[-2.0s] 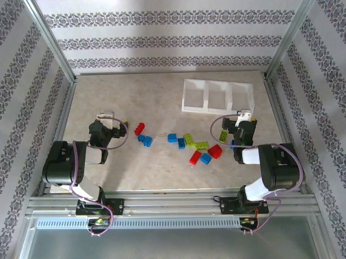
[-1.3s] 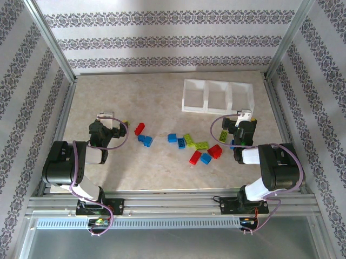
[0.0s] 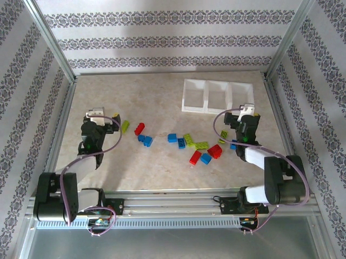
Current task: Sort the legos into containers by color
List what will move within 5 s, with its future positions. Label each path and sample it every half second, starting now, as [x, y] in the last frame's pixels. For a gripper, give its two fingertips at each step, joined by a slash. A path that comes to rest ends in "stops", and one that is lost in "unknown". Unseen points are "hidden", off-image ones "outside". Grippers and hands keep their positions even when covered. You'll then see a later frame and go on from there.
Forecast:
white three-compartment tray: [218, 97] [218, 97] [218, 97] [217, 97] [202, 103] [189, 109] stops
robot's left gripper: [96, 114]/[115, 114] [88, 114]/[108, 111] [90, 115]/[109, 110] [93, 116]/[112, 111] [94, 117]/[112, 111] [93, 116]/[111, 110] [95, 119]/[112, 112] [101, 124]/[119, 118] [114, 128]/[129, 125] [120, 129]/[126, 128] [120, 124]/[123, 124]
robot's right gripper: [231, 111]/[251, 114] [234, 91]/[253, 95] [226, 96]/[240, 99] [225, 101]/[231, 103] [213, 106]/[217, 106] [198, 115]/[203, 115] [198, 119]/[207, 119] [201, 112]/[212, 113] [210, 118]/[229, 123] [217, 119]/[237, 126] [226, 120]/[245, 129]

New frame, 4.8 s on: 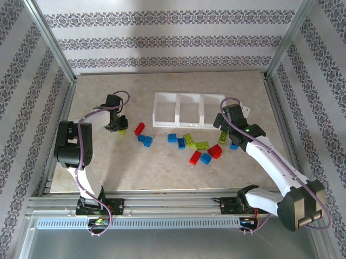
green lego brick: [123, 128] hidden hidden [162, 115] stops
blue lego brick: [234, 145] [234, 145] [234, 145] [234, 145] [234, 145] [234, 145] [234, 145] [233, 145] [231, 138] [224, 123] [216, 109]
robot's left gripper: [121, 128]/[124, 127] [134, 115]/[138, 115] [165, 110]/[169, 111] [164, 111]/[167, 112] [160, 113]/[169, 114] [149, 104]/[169, 105] [131, 121]/[151, 120] [121, 131]/[140, 125] [118, 130]/[136, 124] [116, 130]/[134, 123] [113, 130]/[131, 122]
robot's right gripper: [222, 120]/[241, 127] [230, 124]/[248, 134] [235, 131]/[252, 143] [239, 137]/[256, 150] [237, 140]/[253, 152] [233, 142]/[248, 152] [231, 139]/[243, 146] [230, 141]/[238, 145] [231, 140]/[236, 142] [222, 116]/[227, 117] [214, 105]/[219, 106]

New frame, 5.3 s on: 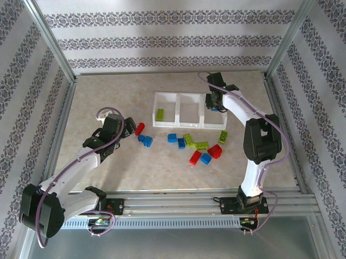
red lego brick: [139, 129] [139, 129] [139, 129] [139, 129] [139, 129] [139, 129] [138, 127] [137, 124] hidden hidden [191, 117]
robot's left gripper: [112, 131]/[129, 123] [111, 132]/[129, 124] [109, 133]/[127, 124] [114, 134]/[131, 127] [122, 128]/[138, 124] [132, 128]/[144, 127] [135, 130]/[140, 130] [136, 121]/[140, 121] [175, 108]/[178, 109] [186, 107]/[191, 109] [185, 110]/[192, 112]
robot's right gripper: [213, 105]/[218, 105] [211, 102]/[218, 103] [213, 105]/[222, 106] [218, 114]/[237, 119] [225, 128]/[245, 135] [227, 128]/[246, 137] [228, 128]/[247, 137] [229, 130]/[248, 139] [230, 132]/[248, 142] [231, 132]/[249, 143] [231, 135]/[248, 144]

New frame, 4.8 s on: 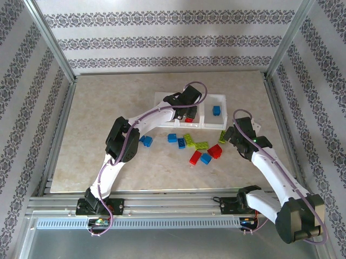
green lego brick: [223, 137] [223, 137] [223, 137] [223, 137] [223, 137] hidden hidden hidden hidden hidden [170, 114]
robot's left gripper: [185, 110]/[192, 112] [185, 108]/[194, 110] [170, 103]/[189, 107] [154, 122]/[174, 125] [140, 124]/[160, 124] [132, 125]/[152, 123] [126, 128]/[145, 123] [118, 140]/[135, 131] stops
robot's right gripper: [231, 135]/[249, 145] [231, 135]/[247, 144] [229, 135]/[245, 144] [224, 136]/[239, 144] [219, 134]/[231, 139] [219, 136]/[226, 139] [218, 134]/[222, 136] [198, 118]/[203, 118] [174, 107]/[179, 107] [165, 106]/[170, 105] [163, 107]/[171, 106]

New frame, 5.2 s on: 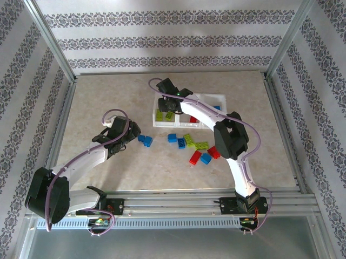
robot's left gripper: [118, 139]/[134, 129] [118, 136]/[135, 127] [120, 135]/[136, 126] [121, 136]/[137, 127] [121, 136]/[138, 127] [121, 136]/[138, 127] [121, 136]/[138, 127] [121, 136]/[138, 127] [121, 135]/[137, 127] [117, 132]/[134, 123] [115, 129]/[131, 121]
robot's right gripper: [163, 106]/[172, 105] [177, 118]/[186, 118] [201, 146]/[210, 147] [202, 154]/[214, 159] [202, 155]/[213, 160] [203, 155]/[212, 159] [202, 156]/[213, 161] [202, 157]/[210, 161] [204, 152]/[213, 154] [213, 122]/[222, 124] [213, 106]/[221, 108]

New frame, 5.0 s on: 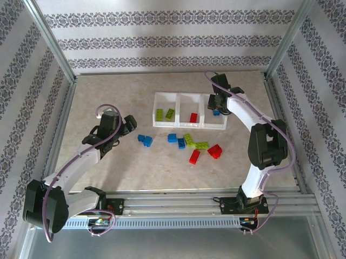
robot's right gripper: [213, 106]/[221, 108] [211, 105]/[222, 108] [212, 105]/[222, 108] [215, 130]/[226, 133] [216, 146]/[227, 151] [215, 152]/[225, 157] [216, 154]/[224, 158] [218, 158]/[222, 160] [209, 138]/[212, 139] [191, 113]/[195, 113] [190, 108]/[197, 108]

